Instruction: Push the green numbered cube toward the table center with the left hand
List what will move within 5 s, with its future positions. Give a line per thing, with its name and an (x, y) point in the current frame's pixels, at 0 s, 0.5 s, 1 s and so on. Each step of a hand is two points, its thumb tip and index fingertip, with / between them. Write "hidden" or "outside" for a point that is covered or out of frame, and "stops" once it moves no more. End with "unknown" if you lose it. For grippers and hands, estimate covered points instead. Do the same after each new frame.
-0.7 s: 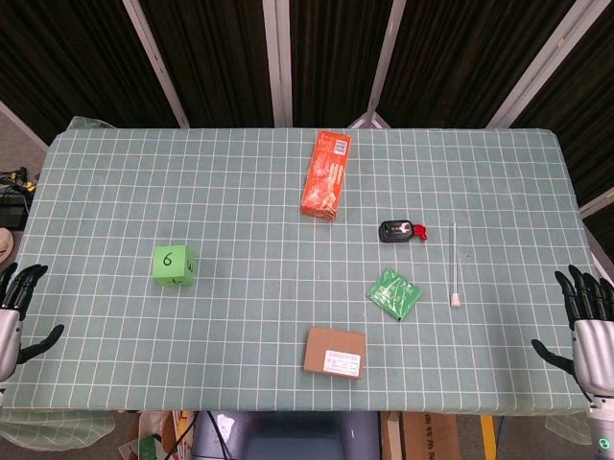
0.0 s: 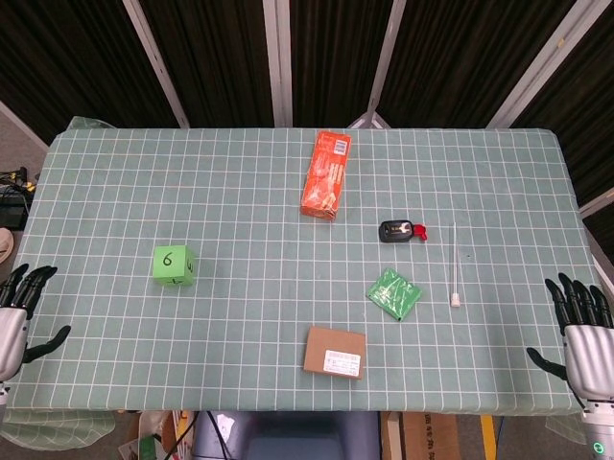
green numbered cube: (174, 265) (174, 265) (174, 265) (174, 265) (174, 265) (178, 265) (188, 264) (197, 262) (204, 259) (206, 255) (208, 246)
left hand: (69, 328)/(56, 269) (71, 317)/(68, 264) (80, 306)/(88, 266) (91, 294)/(108, 268) (123, 297)/(139, 273) (142, 298)/(157, 274) (160, 301)/(175, 278) (180, 300)/(196, 277) (201, 298)/(218, 274) (207, 291)/(222, 268) (209, 276)/(222, 252)

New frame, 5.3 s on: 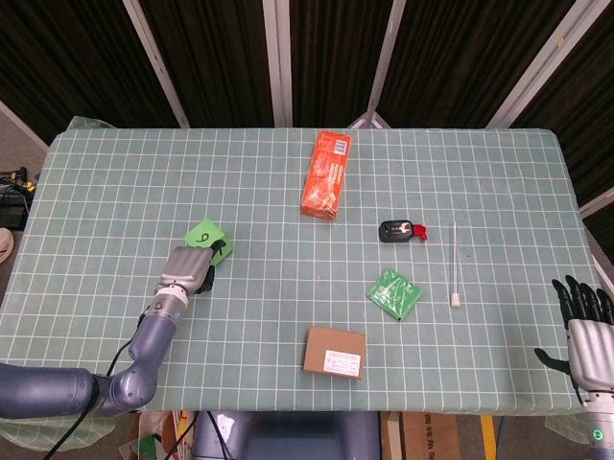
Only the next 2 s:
left hand: (212, 266)/(224, 243) (210, 259)/(222, 235) (213, 258)/(222, 231) (224, 271)/(233, 232) (224, 286)/(236, 235)

